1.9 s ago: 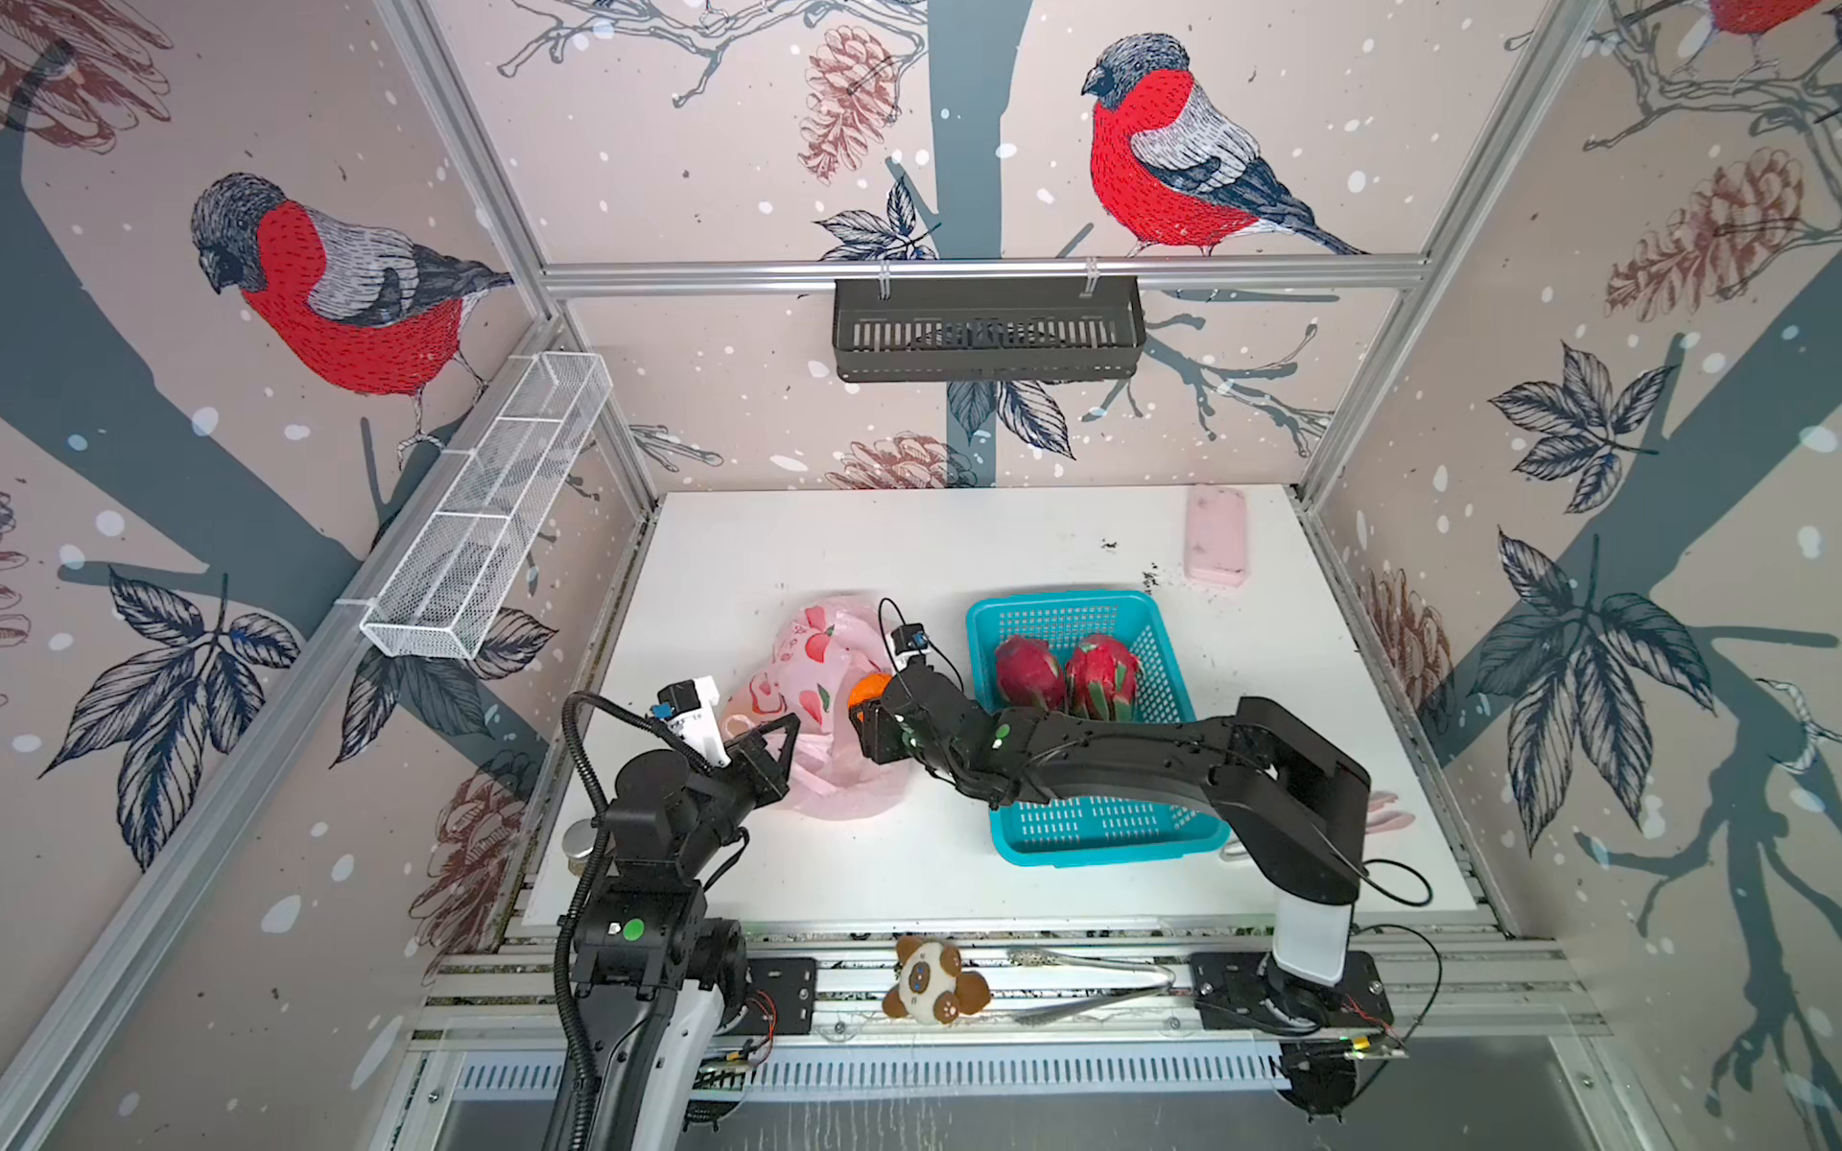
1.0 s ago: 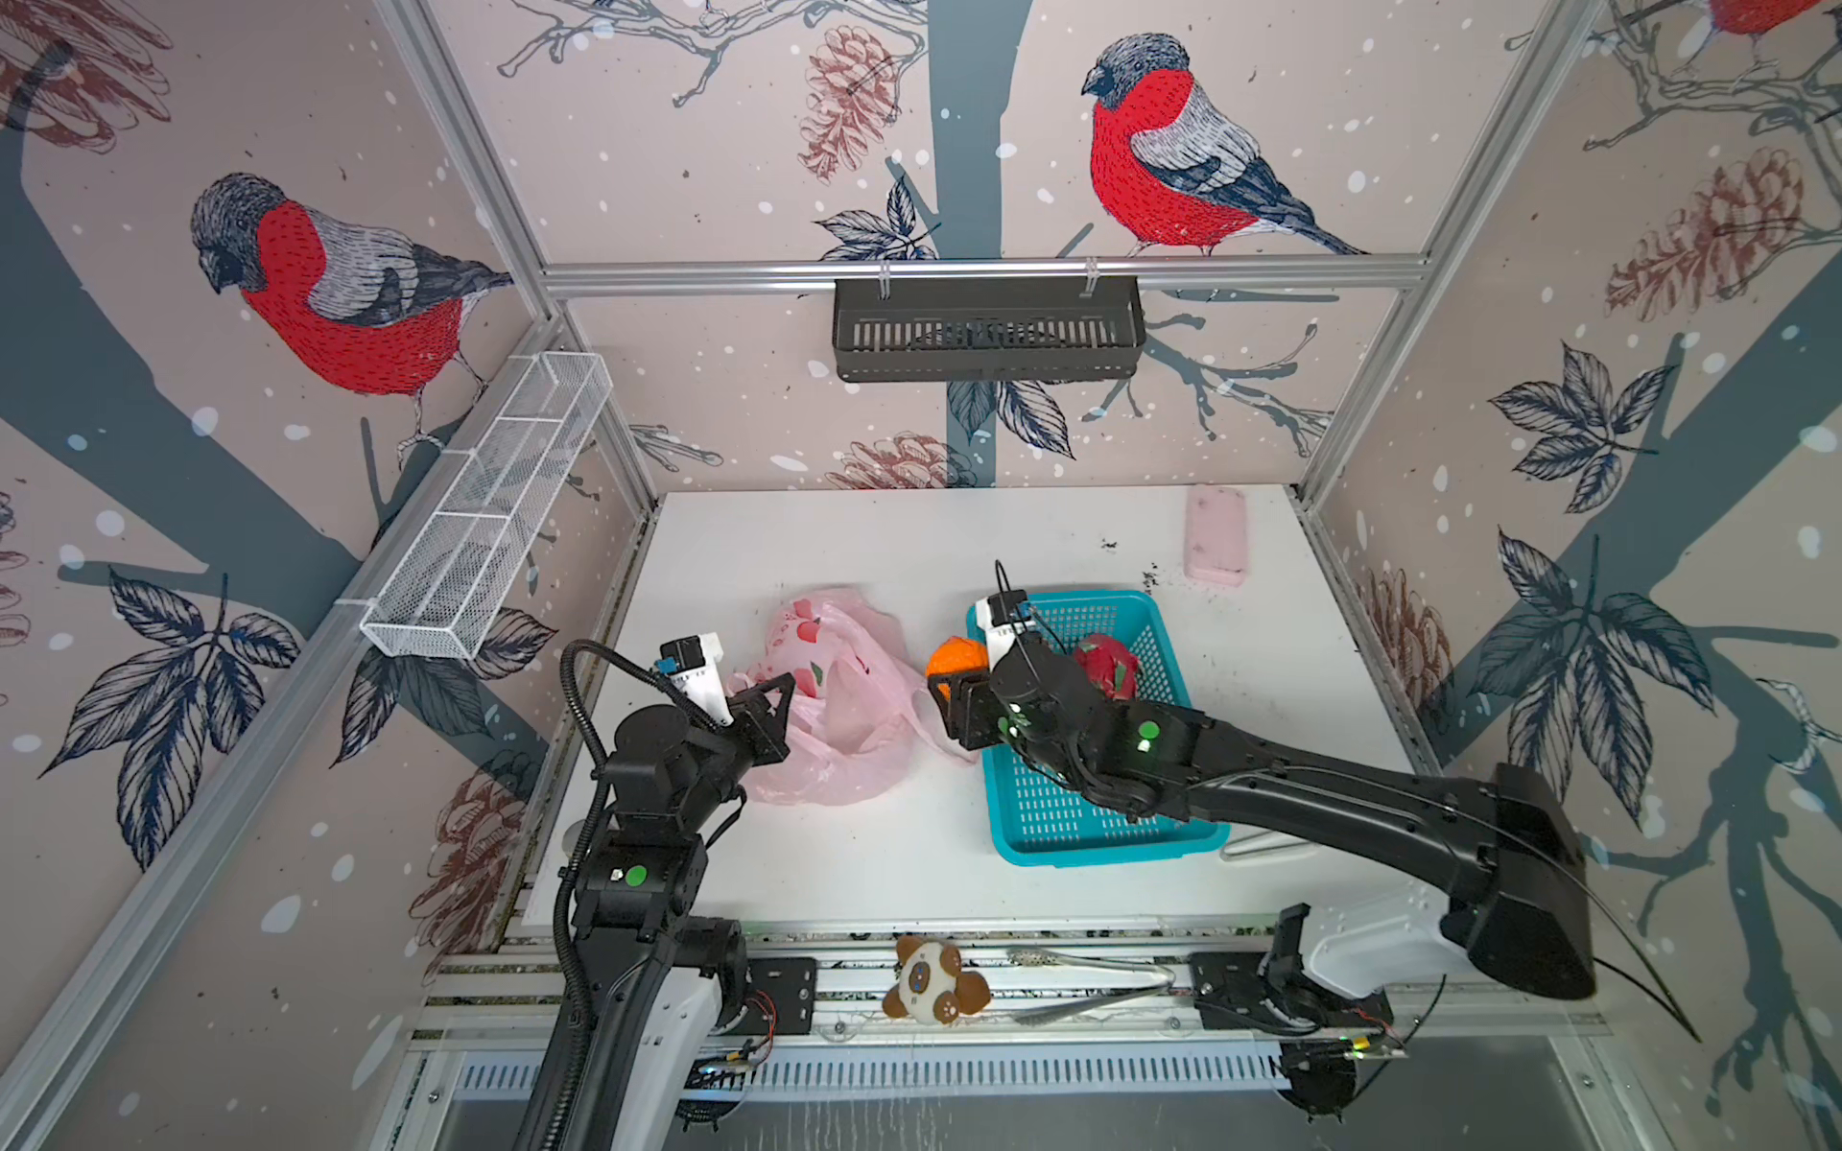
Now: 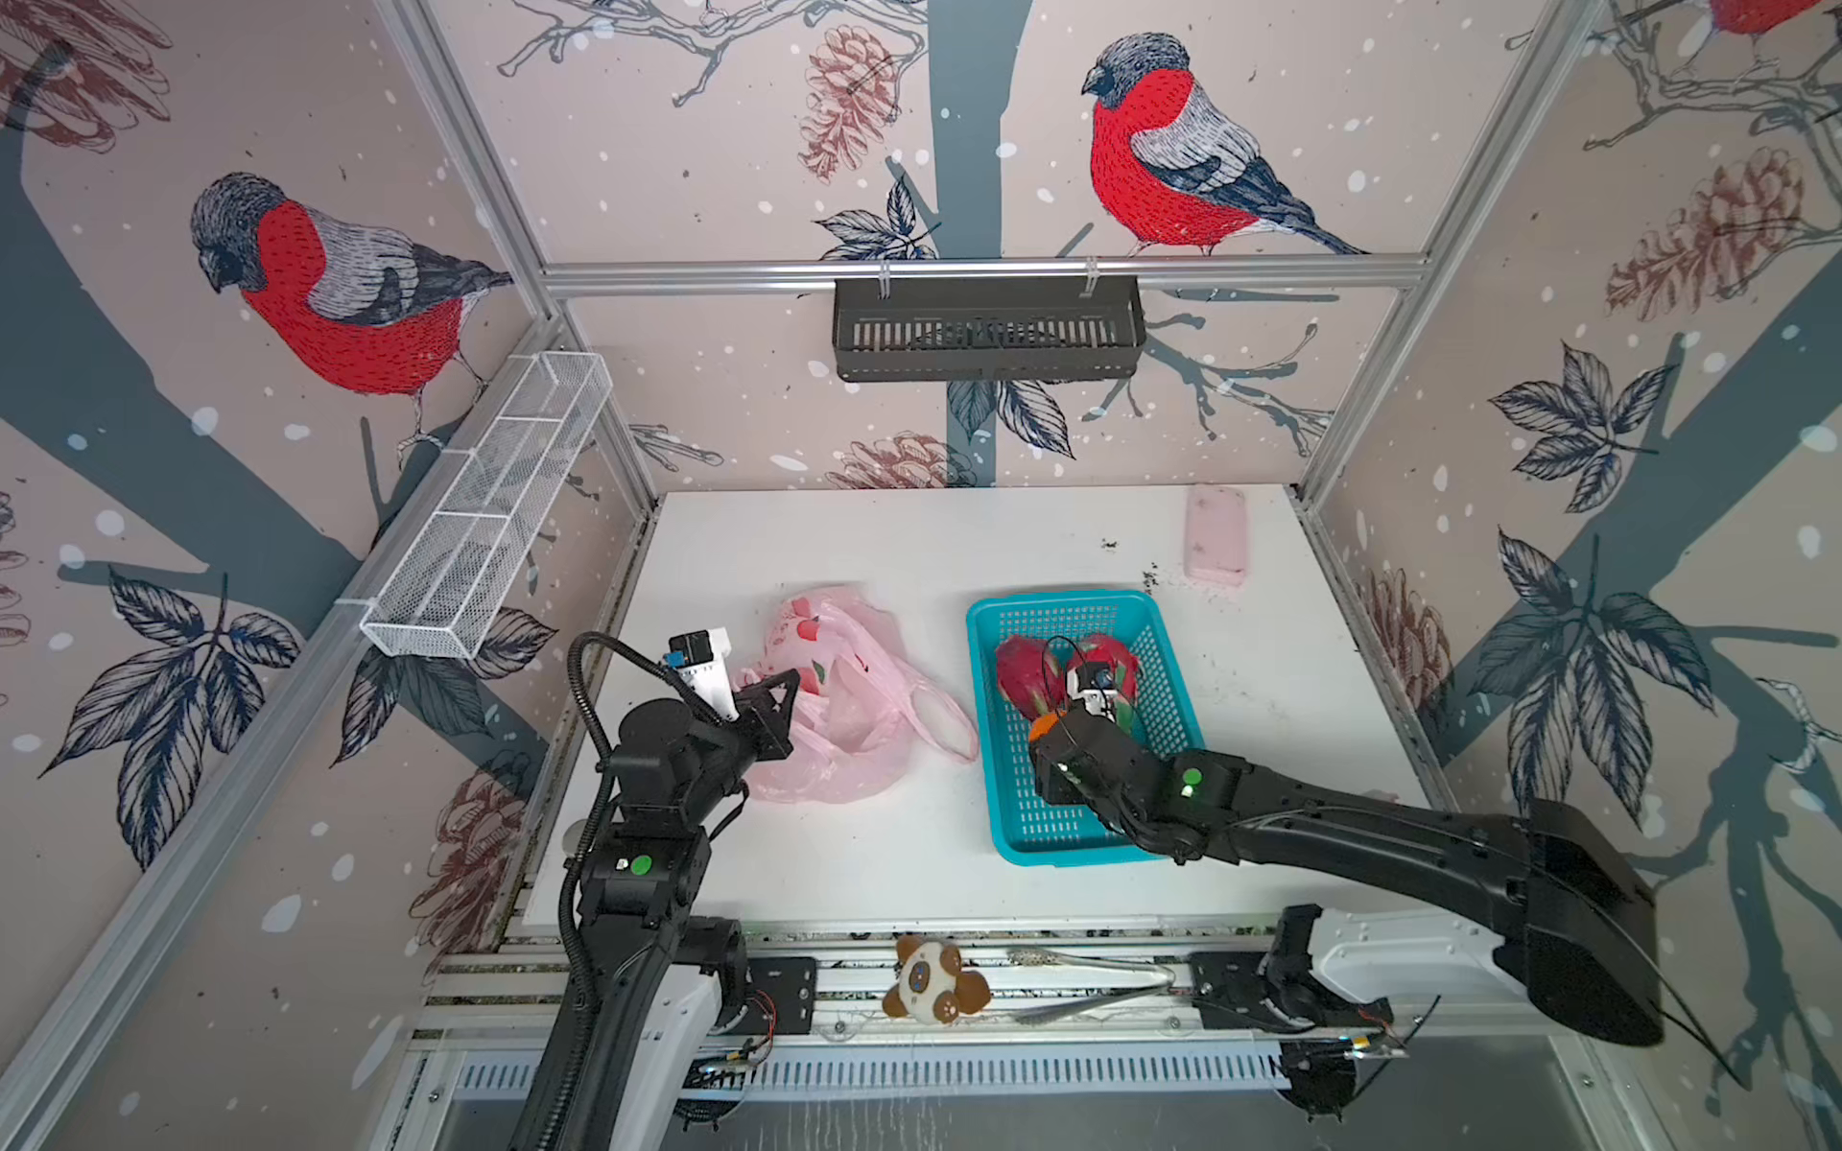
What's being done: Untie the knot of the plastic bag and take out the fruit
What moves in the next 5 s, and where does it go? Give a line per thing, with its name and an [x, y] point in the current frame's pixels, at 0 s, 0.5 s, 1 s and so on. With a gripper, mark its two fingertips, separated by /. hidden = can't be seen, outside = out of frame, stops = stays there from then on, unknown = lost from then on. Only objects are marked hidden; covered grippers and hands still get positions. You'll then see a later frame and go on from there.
orange: [1050, 737] hidden hidden [1030, 768] stops
pink plastic bag: [849, 696] [849, 696] [849, 696] [849, 696] [849, 696] [848, 695] [848, 688] [858, 680] [872, 685] stops
robot's left gripper: [796, 674]/[796, 674] [797, 678]/[797, 677] [797, 679]/[797, 679] [796, 677]/[797, 677] [797, 675]/[798, 675] [797, 679]/[797, 678] [798, 680]/[799, 679] [781, 667]/[782, 667] [748, 674]/[749, 674] [742, 612]/[743, 612] [755, 584]/[755, 584]
robot's right gripper: [1033, 748]/[1075, 748] [1028, 765]/[1071, 764] [1011, 769]/[1071, 766] [1006, 742]/[1067, 740] [899, 682]/[959, 659] [841, 698]/[897, 658] [868, 659]/[885, 649] [877, 645]/[886, 640] [885, 671]/[894, 667] [900, 693]/[909, 690] [898, 708]/[907, 707]

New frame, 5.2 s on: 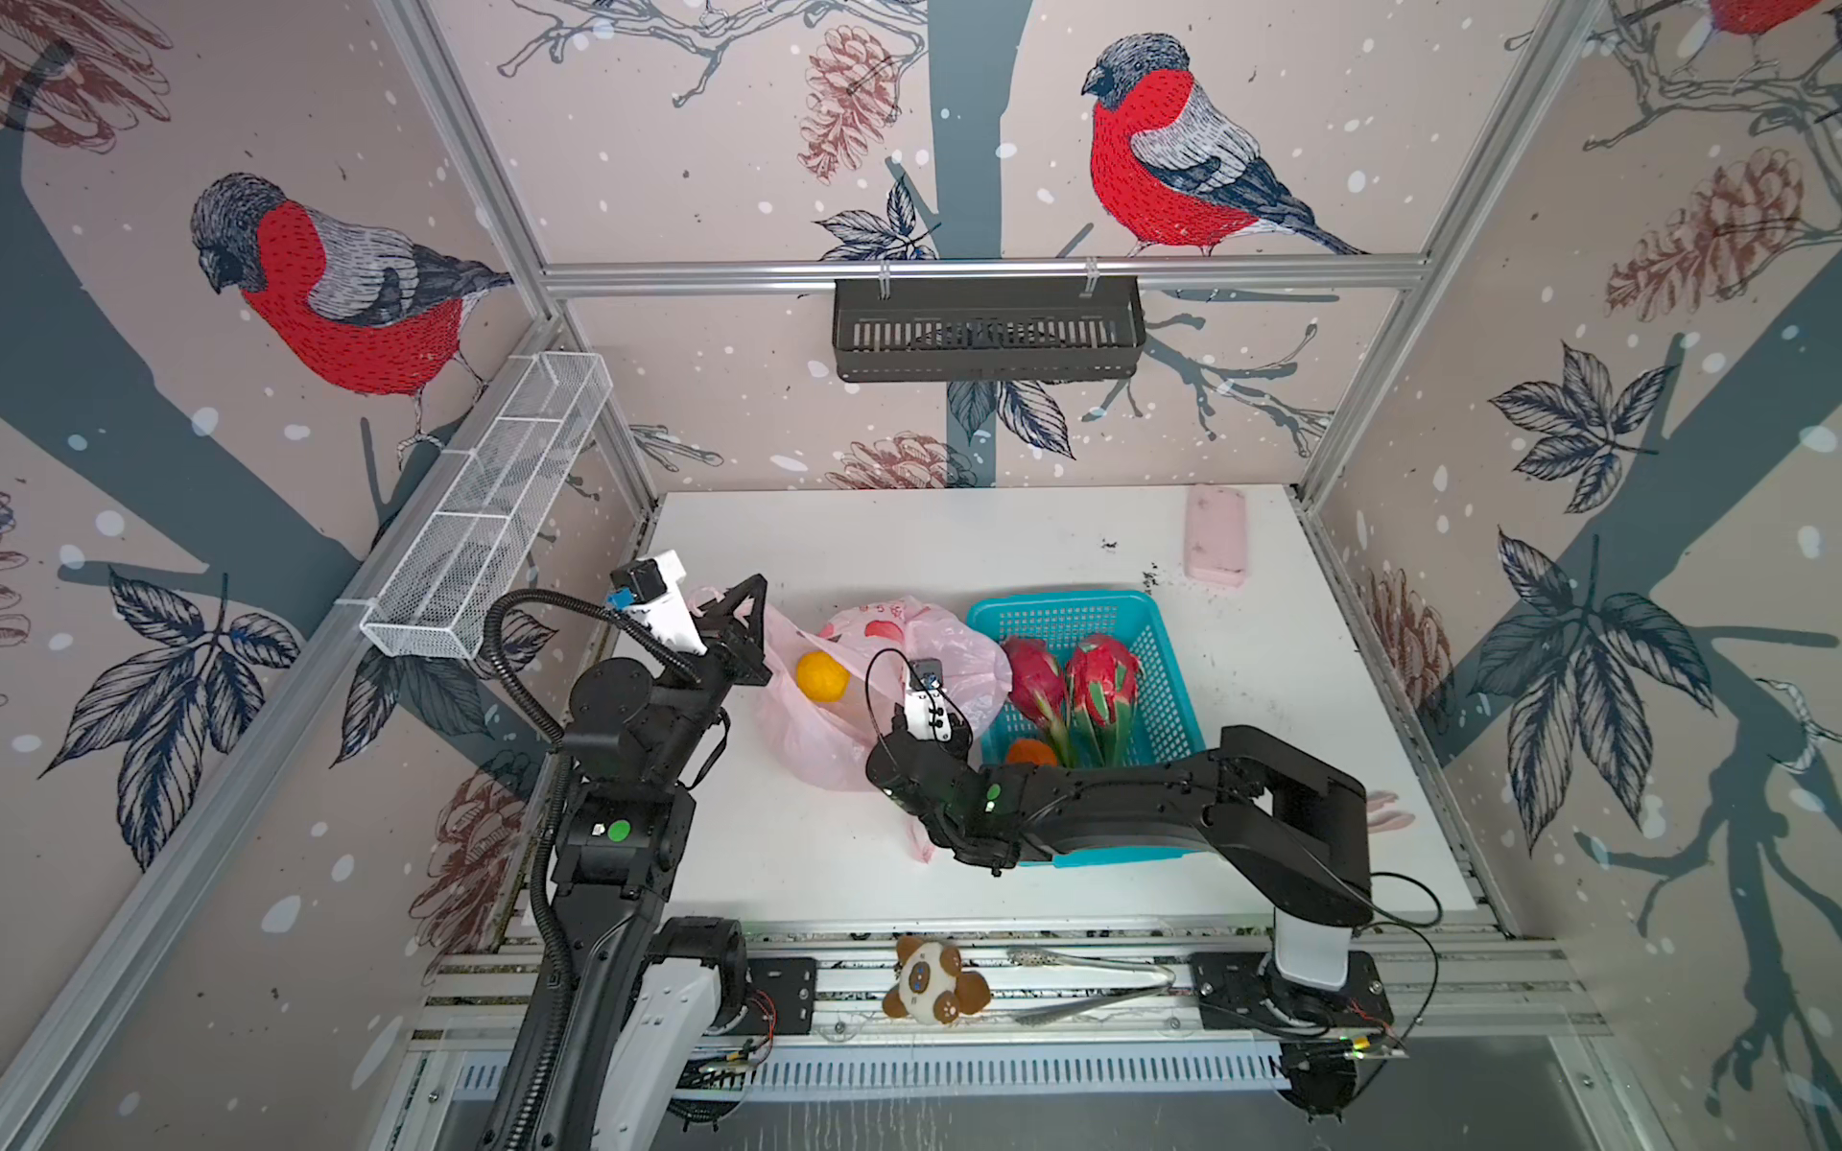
yellow round fruit: [820, 676] [783, 645] hidden [823, 676] hidden hidden hidden hidden hidden hidden hidden
pink plastic bag: [875, 699] [840, 682] [811, 686] [815, 697] [824, 707] stops
robot's left gripper: [759, 578]/[760, 578] [753, 551]/[753, 551] [766, 557]/[766, 557] [775, 575]/[776, 575] [773, 655]/[773, 655] [776, 686]/[776, 686] [775, 699]/[775, 699] [781, 704]/[781, 704] stops
robot's right gripper: [895, 708]/[904, 706] [865, 678]/[874, 676] [855, 688]/[863, 687] [861, 698]/[869, 696] [875, 696]/[904, 692] [869, 727]/[911, 715] [822, 745]/[841, 739] [833, 707]/[853, 707] [887, 698]/[910, 701] [856, 710]/[873, 710] [838, 690]/[854, 692]

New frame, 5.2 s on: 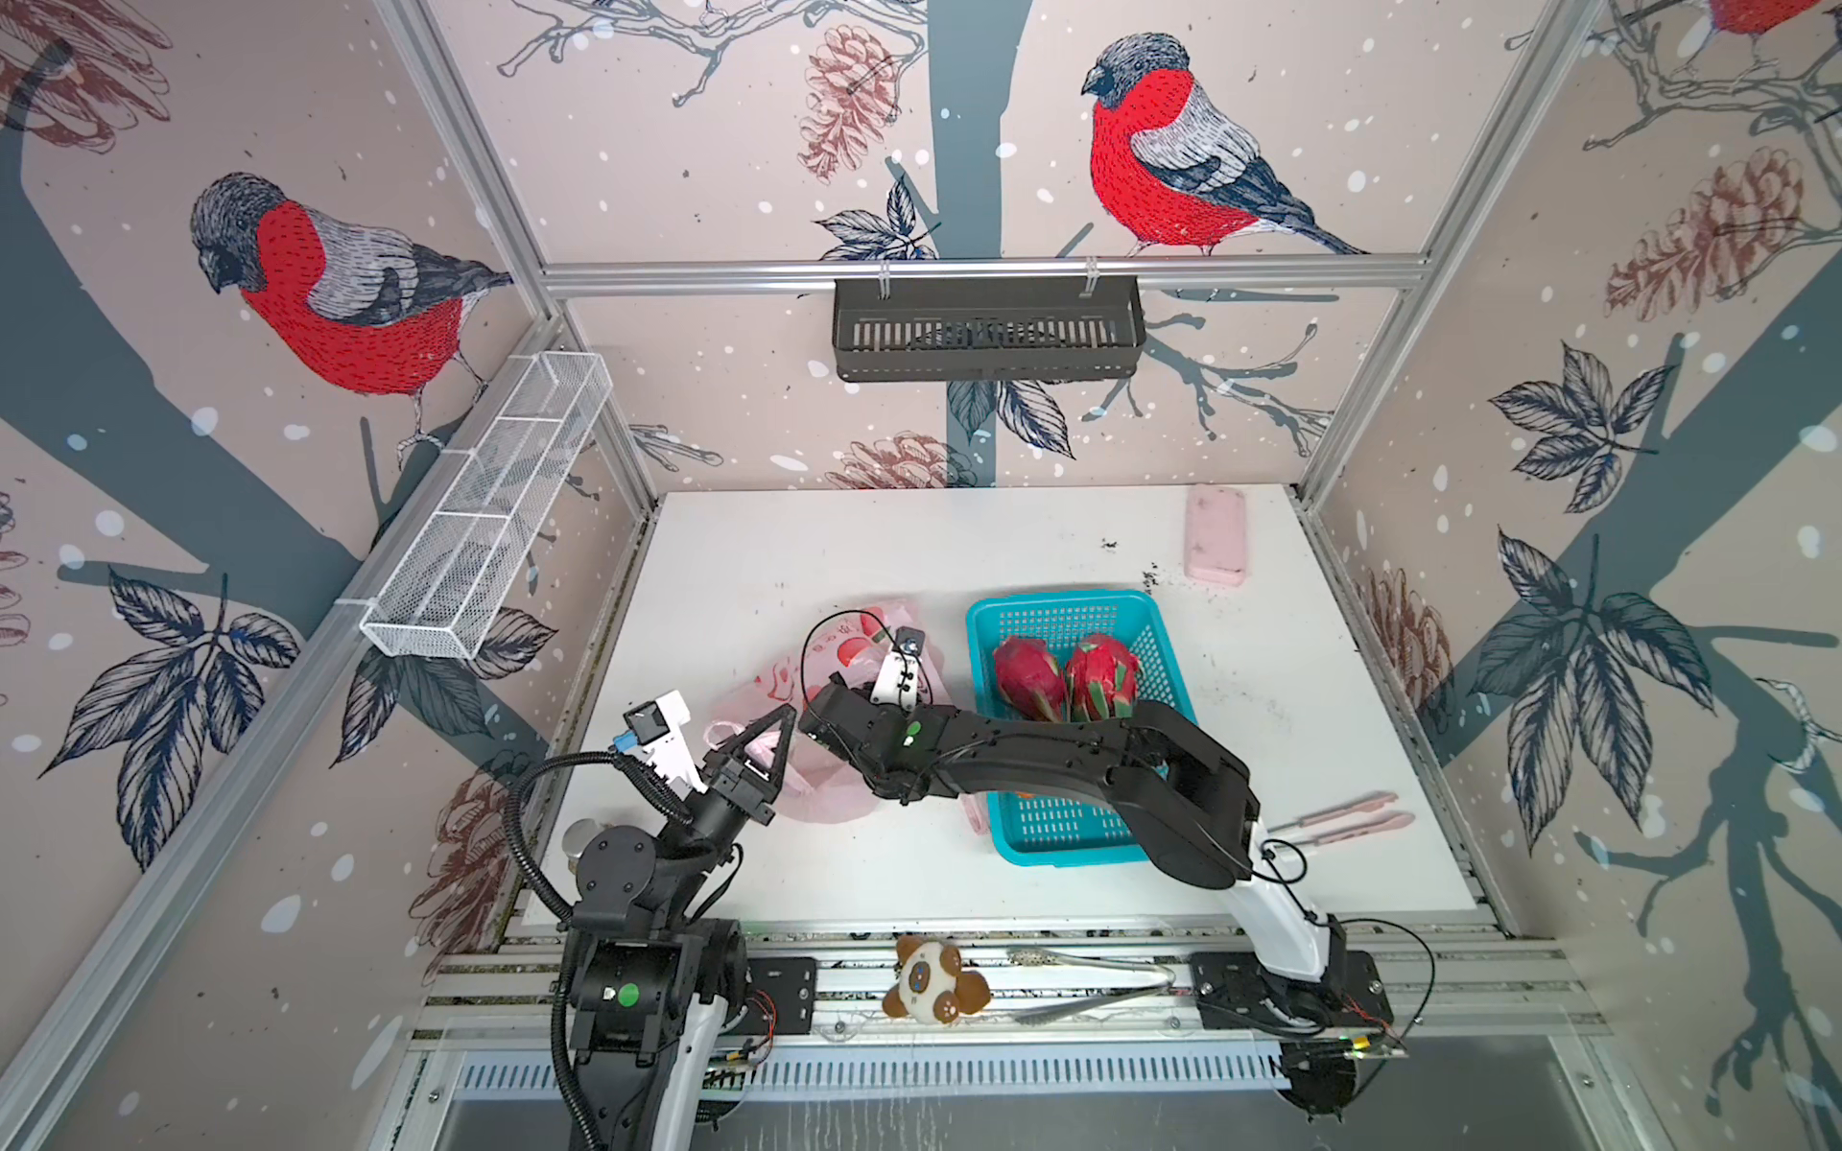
robot's left gripper: [790, 707]/[790, 707] [799, 716]/[799, 716] [805, 723]/[805, 723] [803, 723]/[803, 723] [808, 736]/[809, 736] [826, 754]/[826, 754] [840, 770]/[840, 770] [849, 781]/[849, 781] [852, 795]/[852, 795] stops
robot's right gripper: [873, 686]/[891, 690] [878, 693]/[896, 697] [841, 683]/[860, 687] [879, 665]/[896, 672] [896, 650]/[929, 666] [867, 632]/[912, 656] [853, 622]/[903, 653] [860, 617]/[904, 652] [872, 611]/[910, 647] stops

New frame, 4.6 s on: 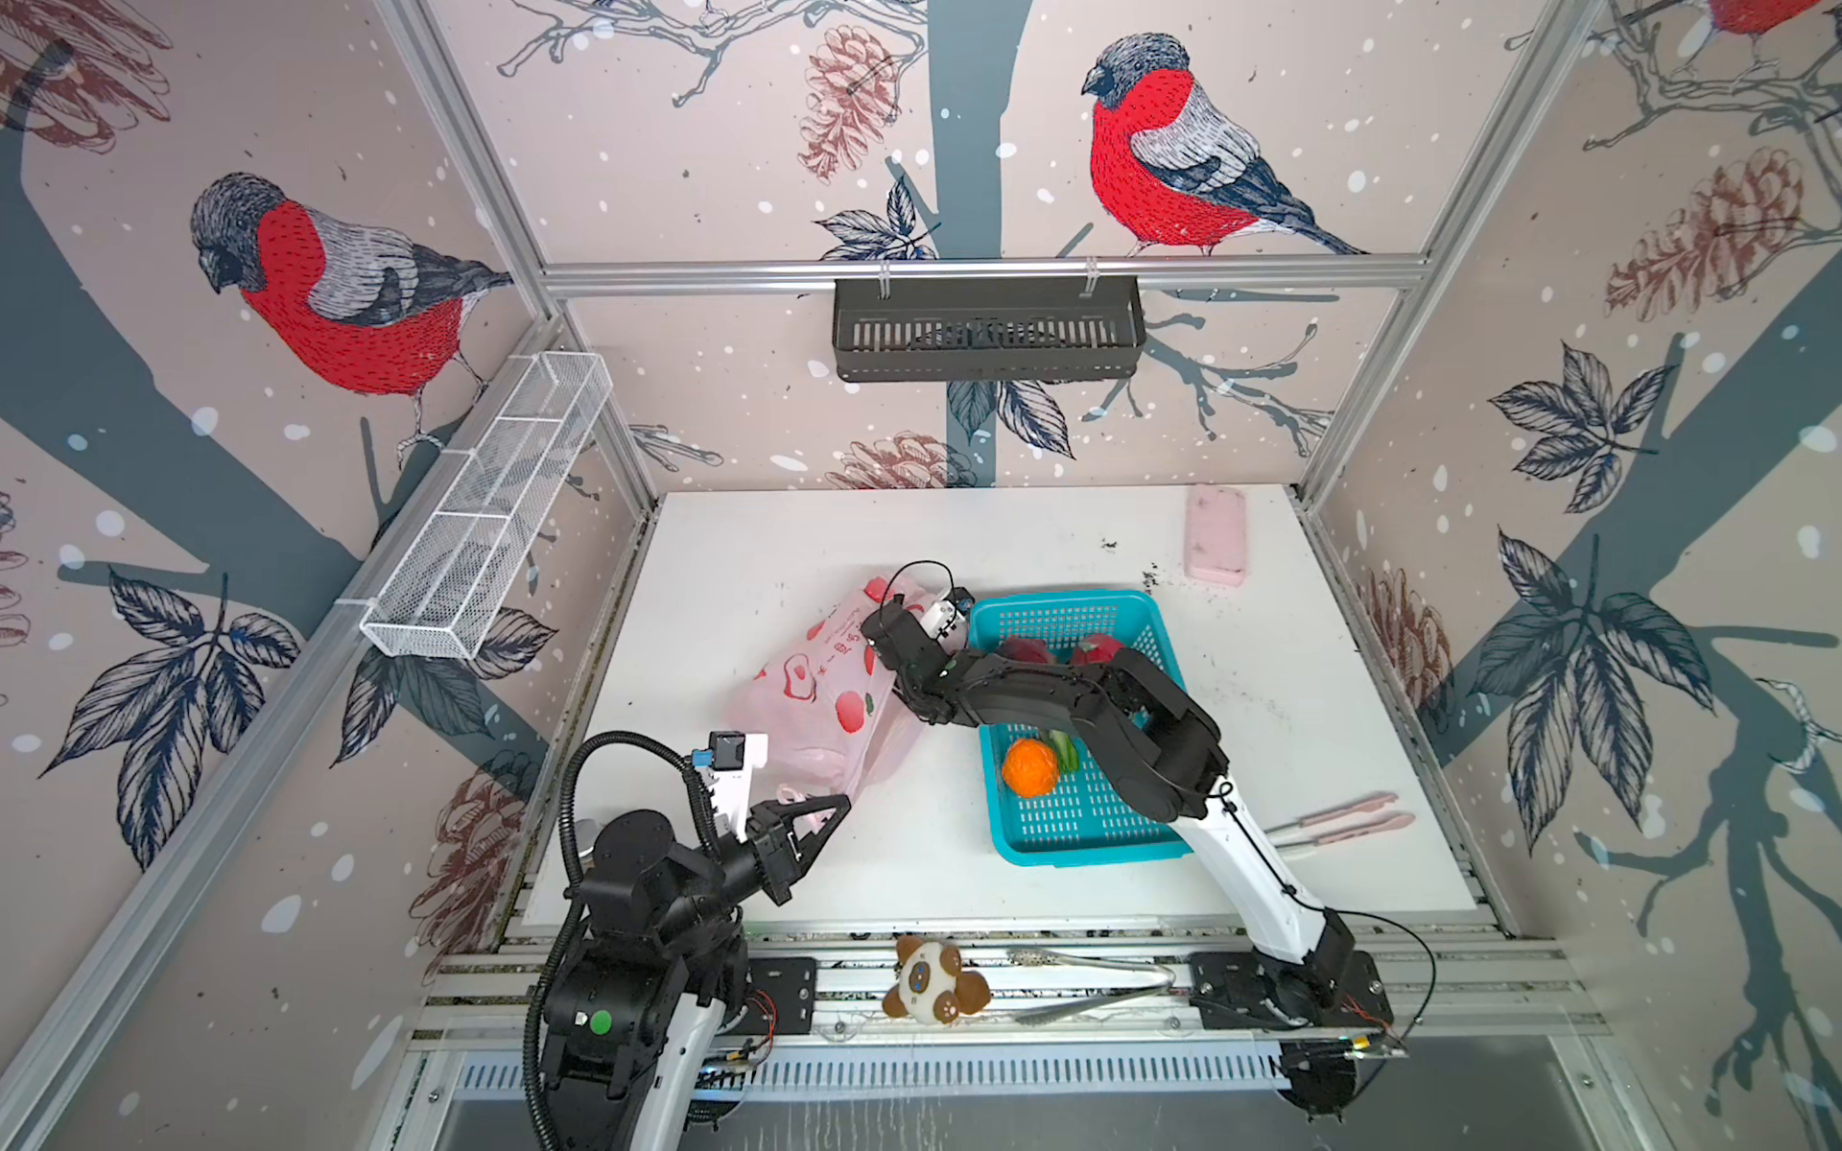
yellow round fruit: hidden hidden hidden hidden [875, 685] [948, 691] hidden [1091, 806] stops
pink plastic bag: [835, 688] [838, 693] [838, 696] [838, 690] [848, 672] [866, 649] [871, 635] stops
robot's left gripper: [848, 802]/[849, 802] [846, 798]/[847, 798] [832, 771]/[833, 771] [806, 726]/[806, 726] [800, 690]/[800, 690] [801, 651]/[801, 651] [794, 627]/[814, 621] [765, 642]/[820, 622] [680, 606]/[748, 576] [672, 648]/[737, 616] [670, 687]/[737, 662]
robot's right gripper: [880, 614]/[909, 643] [878, 625]/[906, 650] [871, 642]/[903, 665] [861, 655]/[897, 675] [851, 668]/[893, 681] [913, 697]/[959, 702] [1050, 726]/[1096, 733] [1062, 754]/[1127, 767] [1137, 671]/[1207, 701] [1264, 649]/[1332, 688] [1260, 659]/[1333, 689]

